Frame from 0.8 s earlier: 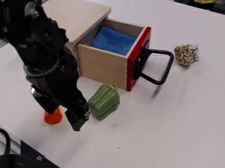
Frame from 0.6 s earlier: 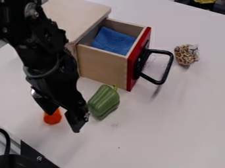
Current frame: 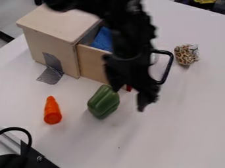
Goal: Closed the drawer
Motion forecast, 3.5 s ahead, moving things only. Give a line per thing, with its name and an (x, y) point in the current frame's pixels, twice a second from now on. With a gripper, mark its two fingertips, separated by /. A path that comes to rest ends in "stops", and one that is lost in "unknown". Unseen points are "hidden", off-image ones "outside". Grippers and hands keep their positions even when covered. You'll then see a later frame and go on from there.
wooden drawer with red front: (113, 53) (113, 53) (113, 53) (113, 53) (99, 50) (82, 45) (69, 42) (65, 41)
black robot gripper: (116, 91)/(141, 110) (151, 74)/(174, 92) (153, 79)/(170, 92) (155, 83)/(167, 91) (140, 81)/(149, 87) (121, 77)/(128, 81) (106, 74)/(112, 78) (101, 75)/(107, 79)

